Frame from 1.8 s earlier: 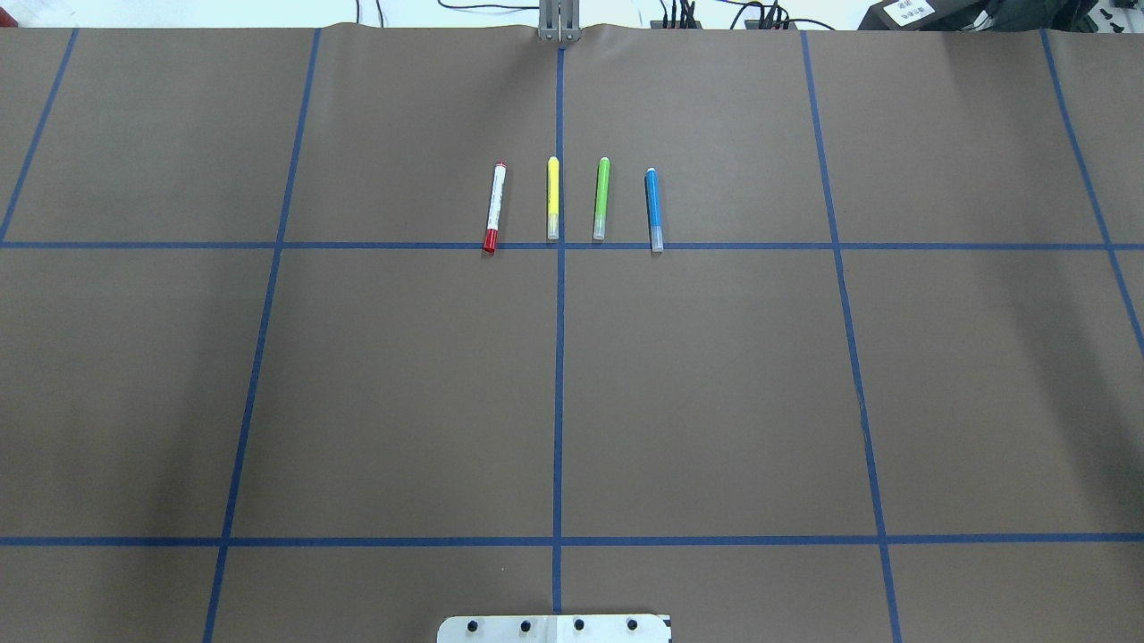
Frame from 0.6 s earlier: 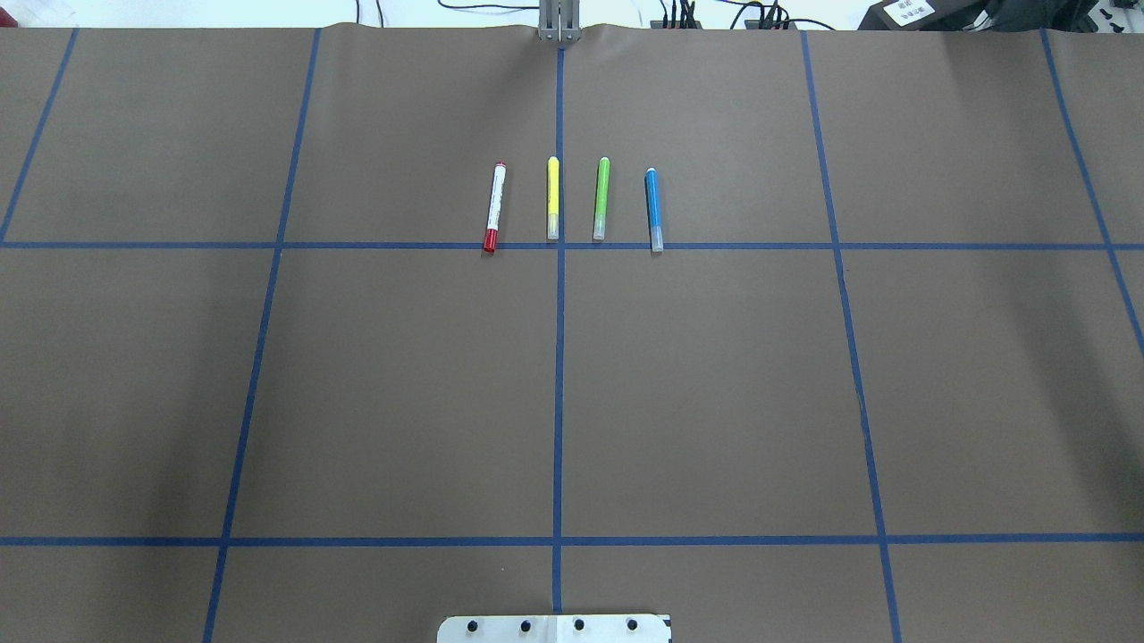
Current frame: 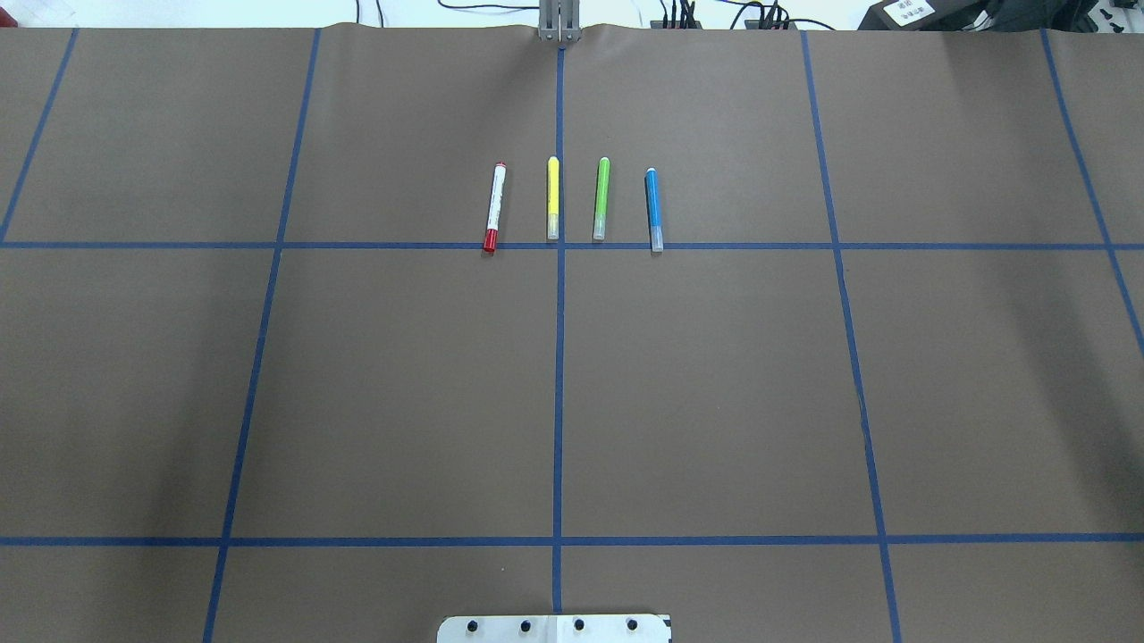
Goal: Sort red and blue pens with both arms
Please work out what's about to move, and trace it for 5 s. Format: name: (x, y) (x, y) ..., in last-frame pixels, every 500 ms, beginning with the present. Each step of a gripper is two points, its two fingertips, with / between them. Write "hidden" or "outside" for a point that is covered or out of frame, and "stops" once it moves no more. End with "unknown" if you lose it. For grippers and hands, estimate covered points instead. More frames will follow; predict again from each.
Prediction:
robot's left gripper: outside outside outside outside outside outside (196, 157)/(269, 162) (388, 160)/(457, 160) (445, 191)/(506, 193) (456, 211)/(512, 214) (465, 215)/(515, 219)
robot's right gripper: outside outside outside outside outside outside outside outside outside outside (1117, 221)/outside

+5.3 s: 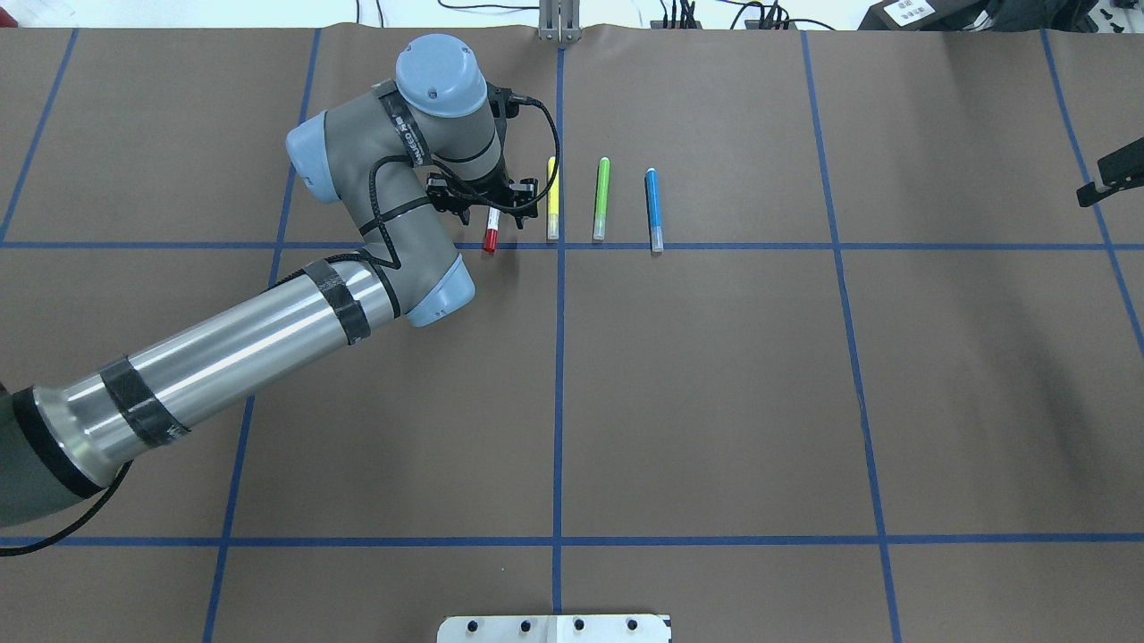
white marker with red cap: (495, 207) (495, 207) (495, 207) (496, 200) (484, 167) (416, 128) (342, 103) stops
robot's left gripper: (469, 220)/(519, 224) (475, 230)/(519, 234) (480, 233)/(515, 236) (494, 233)/(504, 233) (479, 196)/(489, 196) (402, 158)/(413, 157) (330, 136)/(341, 134) stops
robot's right gripper: (1078, 204)/(1141, 214) (1042, 193)/(1105, 205) (1038, 194)/(1100, 206) (1039, 195)/(1102, 207) (1009, 184)/(1073, 194) (816, 193)/(883, 199) (693, 205)/(757, 210) (652, 223)/(714, 225) (631, 231)/(689, 231) (632, 233)/(683, 233) (641, 236)/(678, 236)

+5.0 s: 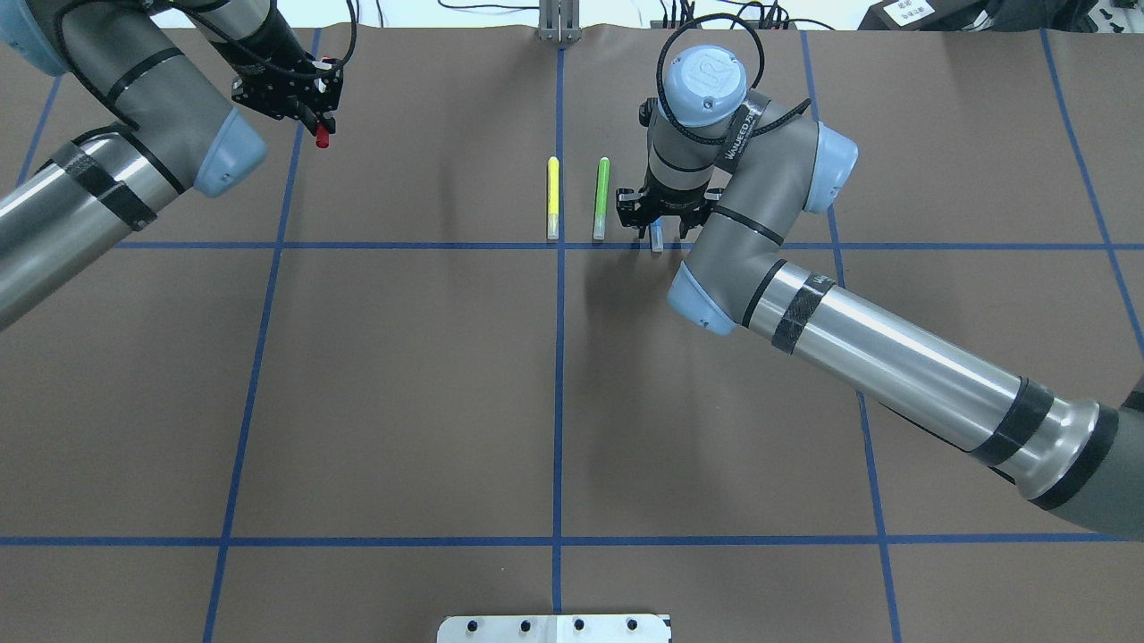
white marker with red cap: (334, 100) (334, 99) (333, 98) (324, 100) (283, 104) (184, 126) (83, 173) (40, 201) (35, 201) (40, 194) (46, 185)
blue pen: (654, 209) (654, 209) (655, 208) (660, 199) (678, 165) (774, 173) (905, 167) hidden hidden hidden hidden
robot's left gripper: (321, 133)/(333, 131) (321, 132)/(332, 130) (320, 131)/(332, 129) (317, 133)/(328, 131) (278, 135)/(290, 133) (179, 158)/(192, 158) (68, 204)/(82, 205) (18, 242)/(33, 244) (18, 240)/(32, 241) (27, 228)/(41, 229) (36, 218)/(51, 219)
robot's right gripper: (641, 236)/(678, 236) (643, 238)/(680, 237) (649, 238)/(670, 238) (640, 222)/(651, 222) (663, 199)/(675, 199) (760, 209)/(773, 208) (915, 191)/(929, 186) (1106, 221)/(1122, 214) outside outside outside

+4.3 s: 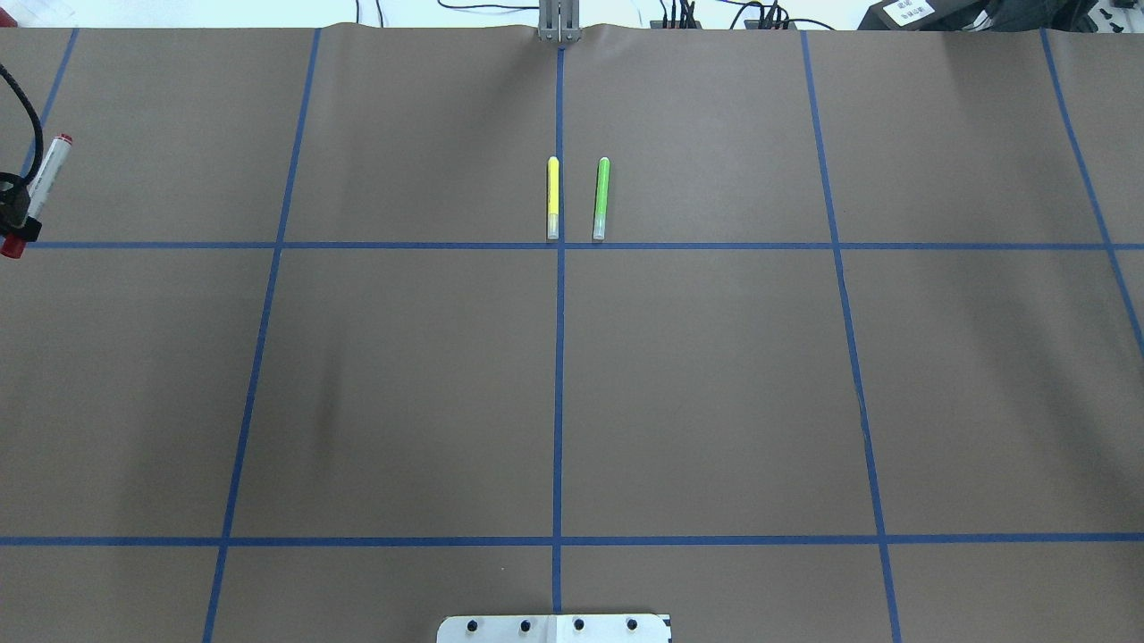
white marker with red cap: (38, 197) (44, 188) (50, 180) (57, 172) (59, 168) (60, 165) (62, 164) (63, 164) (48, 178) hidden hidden
robot's left gripper: (23, 233)/(37, 234) (35, 220)/(50, 221) (39, 216)/(53, 217) (44, 211)/(58, 212) (46, 207)/(60, 208) (47, 205)/(61, 206) (49, 203)/(63, 204) (49, 203)/(64, 204) (45, 209)/(59, 210) outside outside

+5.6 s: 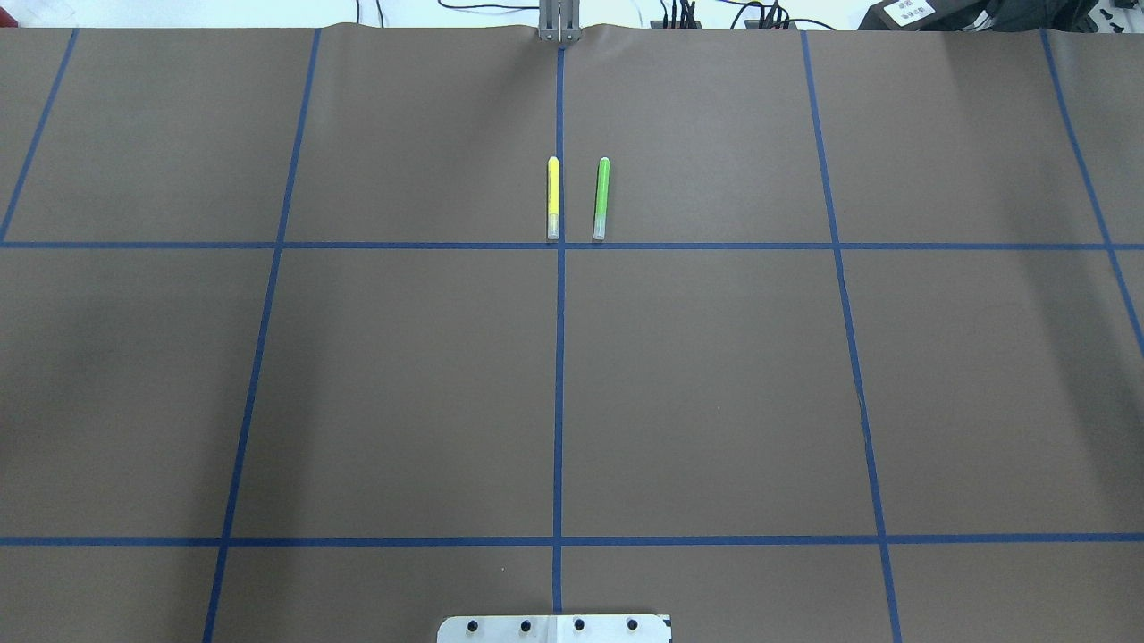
robot's right gripper: outside outside outside outside outside outside outside (1108, 193)/outside (1092, 209)/outside outside outside

